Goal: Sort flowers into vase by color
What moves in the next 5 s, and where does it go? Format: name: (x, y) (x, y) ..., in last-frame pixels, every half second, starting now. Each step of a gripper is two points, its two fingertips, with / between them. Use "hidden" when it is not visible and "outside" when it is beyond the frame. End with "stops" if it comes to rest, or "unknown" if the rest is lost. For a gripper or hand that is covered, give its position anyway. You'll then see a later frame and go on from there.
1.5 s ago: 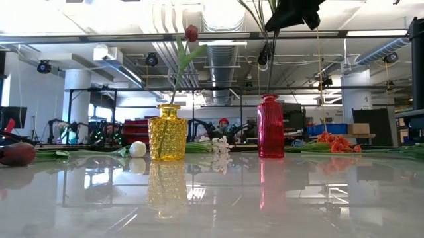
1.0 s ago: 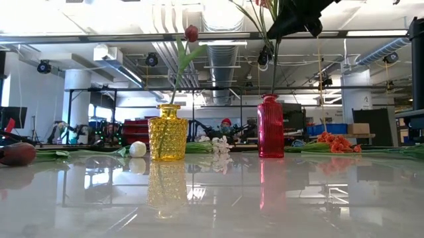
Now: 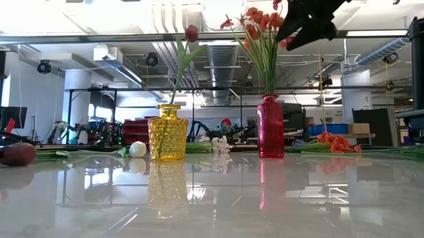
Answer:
robot's left gripper: outside outside outside outside (104, 3)/outside (65, 51)/(66, 43) (58, 69)/(62, 63) (65, 67)/(69, 61) (72, 63)/(75, 57) (82, 57)/(84, 48) (85, 56)/(86, 48)
robot's right gripper: (278, 40)/(287, 48) (295, 36)/(306, 51) (320, 45)/(329, 60) (344, 61)/(351, 74) (388, 86)/(391, 95) (389, 97)/(397, 103) (411, 91)/(419, 101) (419, 106)/outside (411, 123)/(423, 122) (419, 134)/outside outside

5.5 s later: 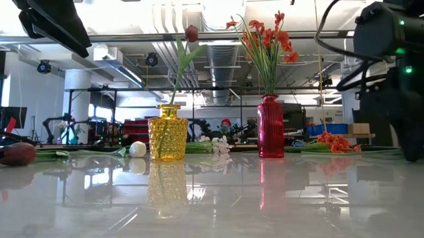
orange-red flower bunch: (266, 56) (266, 56) (265, 56) (261, 55) (257, 55) (254, 44) (237, 25) (200, 19) (173, 29) (165, 41) (145, 50)
robot's right gripper: (413, 158)/outside (389, 145)/(398, 147) (289, 75)/(303, 85) (257, 73)/(270, 80) (259, 73)/(264, 76) (259, 65)/(259, 65) (248, 10)/(248, 10) outside/(203, 1) (176, 15)/(177, 16) (174, 29)/(177, 32) (185, 30)/(196, 40)

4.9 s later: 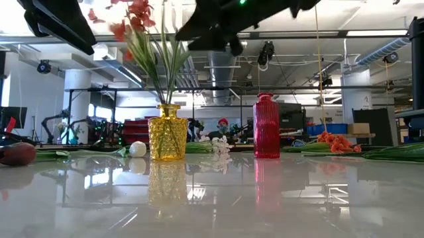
white flower bunch: (401, 154) (401, 154) (401, 154) (401, 154) (401, 154) (391, 124) (374, 51) (358, 32) (348, 21) (335, 13) (315, 3)
robot's left gripper: (93, 52)/(95, 45) (30, 36)/(21, 19) outside outside outside outside (225, 14)/(224, 6) (240, 39)/(240, 34) (240, 57)/(240, 56) (243, 52)/(243, 52) (238, 10)/(238, 10)
robot's right gripper: (181, 37)/(191, 45) (236, 9)/(244, 26) (362, 62)/(371, 74) (403, 138)/(412, 138) (405, 159)/(409, 159) (402, 128)/(402, 129) (401, 45)/(400, 46) (350, 28)/(350, 30) (344, 24)/(344, 25) outside/(330, 16) outside

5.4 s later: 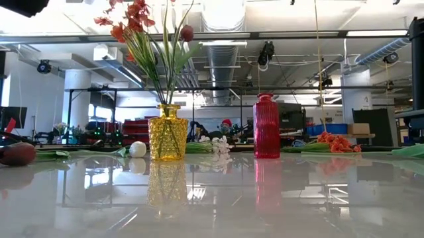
white flower bunch: hidden hidden hidden hidden hidden (262, 25) (260, 41) (260, 56) stops
robot's right gripper: outside outside outside outside outside (253, 41)/(253, 41) (254, 52)/(257, 54) (269, 60)/(275, 67) (313, 82)/(324, 90) (365, 114)/(379, 113) (392, 144)/(403, 138)

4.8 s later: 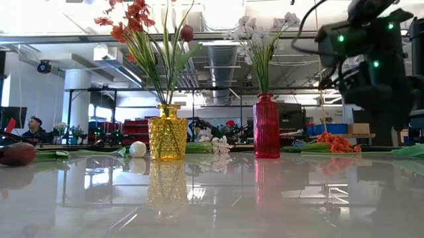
white tulip: (391, 152) (391, 152) (387, 127) (383, 102) (378, 86) (373, 75) (368, 65) hidden hidden hidden hidden
robot's left gripper: outside outside outside outside (274, 30)/(282, 32) (292, 91)/(296, 107) (288, 100)/(288, 100) outside outside outside outside
robot's right gripper: (384, 134)/(397, 128) (403, 155)/(410, 150) (411, 150)/(411, 150) outside outside outside outside/(396, 1) outside outside outside outside

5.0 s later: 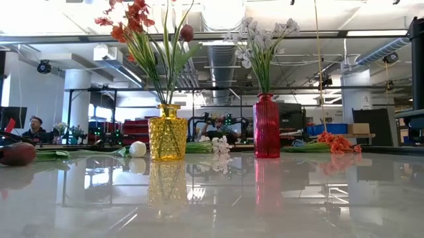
white tulip: hidden hidden (273, 10) (266, 18) (261, 28) (262, 33) (264, 36) (266, 40) (269, 49) (270, 52) (274, 50)
robot's left gripper: outside outside outside outside outside outside outside outside outside outside (111, 7)/outside
robot's right gripper: outside outside outside outside (253, 9)/(253, 9) (254, 22)/(254, 22) (256, 32)/(257, 32) (258, 35)/(259, 37) (269, 48)/(274, 54) (285, 52)/(291, 61) (290, 36)/(295, 48)

